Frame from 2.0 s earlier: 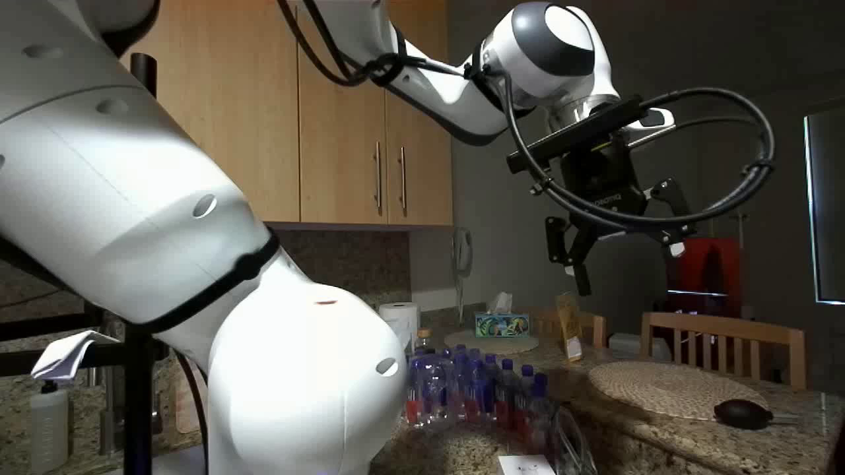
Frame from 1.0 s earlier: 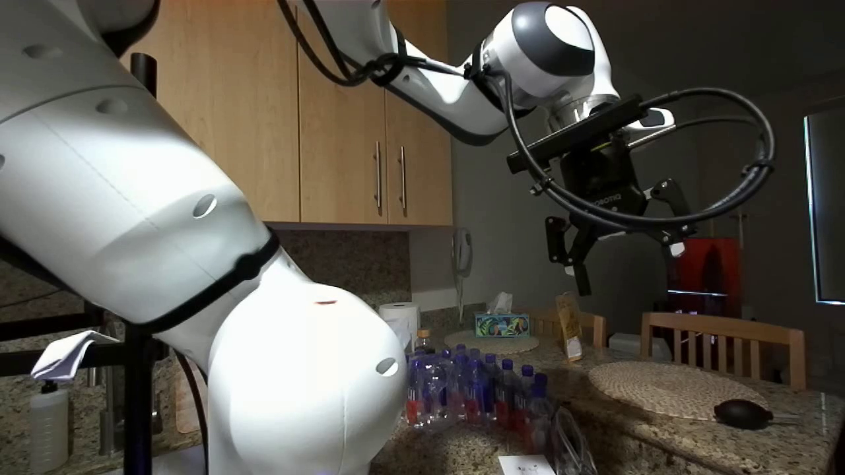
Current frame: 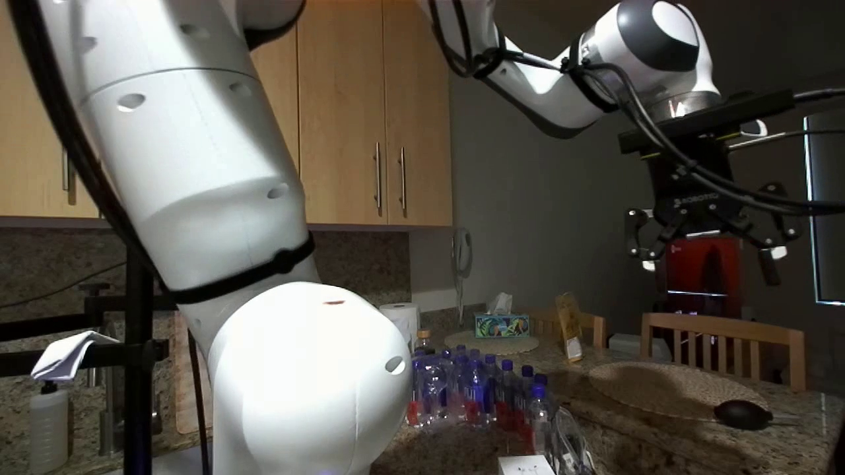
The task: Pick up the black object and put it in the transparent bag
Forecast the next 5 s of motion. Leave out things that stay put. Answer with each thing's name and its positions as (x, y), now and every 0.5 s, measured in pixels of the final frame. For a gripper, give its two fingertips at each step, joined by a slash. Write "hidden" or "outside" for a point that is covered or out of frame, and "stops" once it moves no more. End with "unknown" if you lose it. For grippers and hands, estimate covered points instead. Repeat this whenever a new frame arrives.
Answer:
gripper: (770, 285)/(669, 292) (759, 303)/(683, 305) (754, 308)/(681, 310) (712, 326)/(651, 314) (713, 341)/(667, 325) (774, 358)/(730, 338) (734, 402)/(702, 378) (742, 392)/(718, 368) (742, 403)/(723, 379) (742, 419)/(724, 396) (747, 429)/(727, 405)

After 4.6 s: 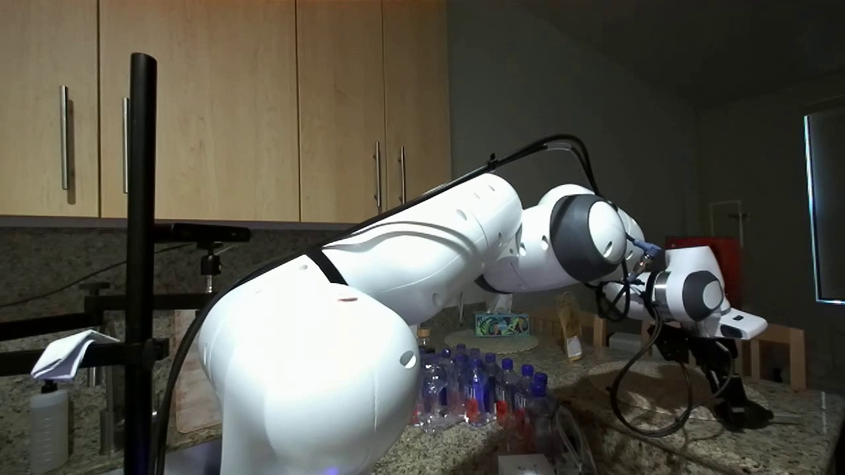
black rubber air blower: (747, 414) (747, 415) (748, 416) (745, 406) (723, 373) (699, 351) (679, 350) (658, 349) (623, 355) (587, 361) (572, 349)
gripper: (740, 422)/(722, 399) (752, 430)/(732, 406) (765, 432)/(748, 413) (757, 423)/(749, 415) (731, 378)/(728, 375) (693, 352)/(689, 349) (684, 347)/(680, 344) (666, 351)/(662, 349) (629, 362)/(625, 360) (587, 369)/(583, 368) (571, 346)/(566, 345)

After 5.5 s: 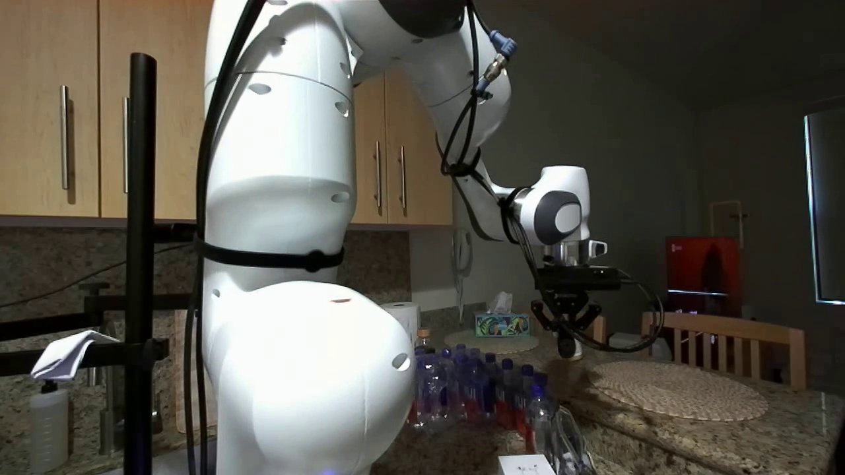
black rubber air blower: (566, 347) (560, 388) (549, 422) (552, 412) (555, 404) (562, 405) (570, 411) (571, 413) (569, 418) (570, 423) (571, 429)
gripper: (568, 347)/(563, 347) (562, 391)/(557, 390) (551, 427)/(545, 425) (530, 425)/(525, 423) (559, 403)/(553, 401) (567, 407)/(561, 405) (577, 417)/(571, 415) (574, 420)/(568, 418) (576, 419)/(571, 417) (576, 427)/(570, 425) (582, 435)/(576, 434)

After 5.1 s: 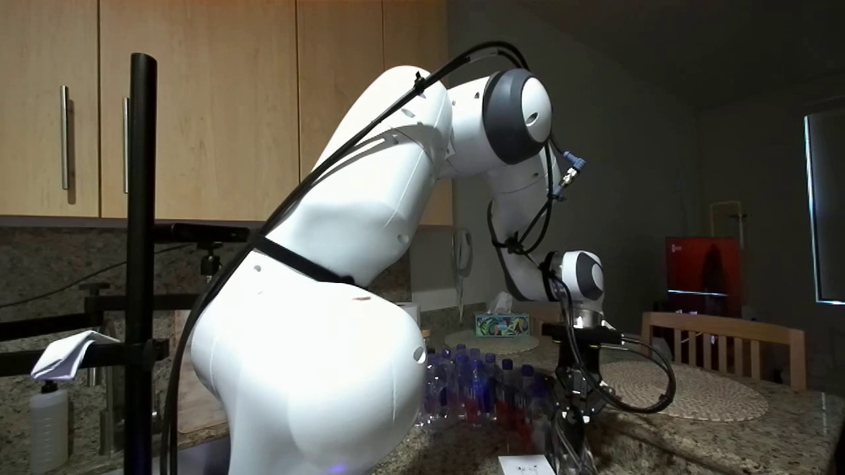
gripper: (580, 437)/(574, 435) (584, 434)/(579, 433) (581, 435)/(576, 434) (578, 433)/(574, 432) (590, 427)/(565, 425) (590, 417)/(553, 413) (572, 401)/(557, 399) (577, 366)/(574, 366) (551, 349)/(548, 349) (537, 333)/(532, 333) (519, 292)/(495, 291)

